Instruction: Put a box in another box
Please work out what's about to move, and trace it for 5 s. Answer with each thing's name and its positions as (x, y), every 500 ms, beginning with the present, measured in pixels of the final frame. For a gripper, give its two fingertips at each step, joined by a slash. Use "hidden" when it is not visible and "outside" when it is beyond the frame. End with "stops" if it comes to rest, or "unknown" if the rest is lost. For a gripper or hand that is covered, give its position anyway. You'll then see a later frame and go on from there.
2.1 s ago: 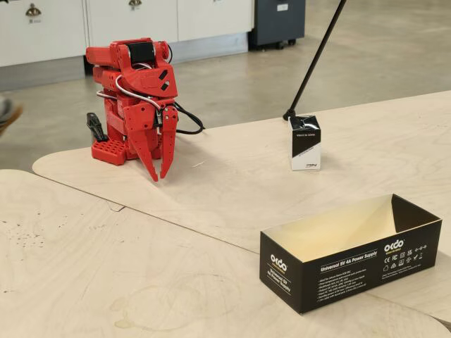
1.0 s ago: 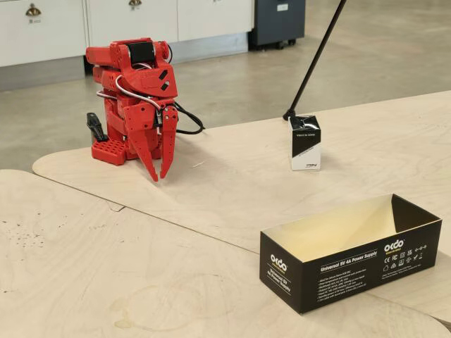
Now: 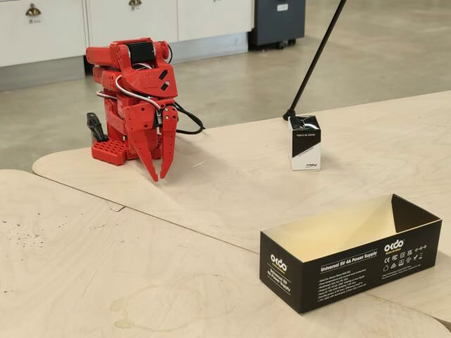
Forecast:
small black and white box: (305, 143) (305, 143) (305, 143) (305, 143) (305, 143) (305, 143) (305, 143) (305, 143) (305, 143) (303, 143) (294, 140)
red robot gripper: (156, 181)/(162, 177) (156, 181)/(162, 177) (156, 181)/(165, 178) (157, 162)/(176, 153) (187, 119)/(227, 103) (239, 103)/(291, 89) (254, 114)/(311, 105) (272, 115)/(330, 107) (277, 126)/(334, 120) (278, 138)/(329, 135) (273, 143)/(311, 144)

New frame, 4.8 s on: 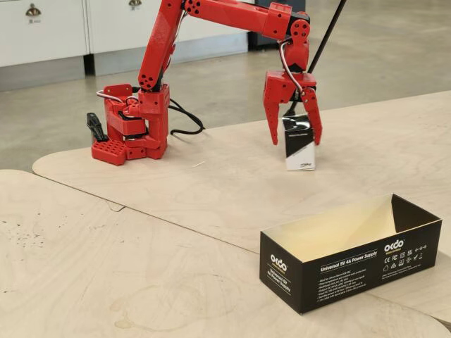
small black and white box: (299, 142) (286, 137) (316, 104) (350, 130) (359, 151) (358, 193) (357, 227) stops
red robot gripper: (276, 145)/(317, 145) (270, 139)/(302, 142) (297, 104)/(334, 100) (325, 131)/(364, 126) (334, 151)/(376, 146) (331, 178)/(375, 161) (325, 189)/(373, 161) (276, 138)/(319, 119) (212, 139)/(231, 133) (183, 159)/(189, 156) (174, 169)/(180, 166)

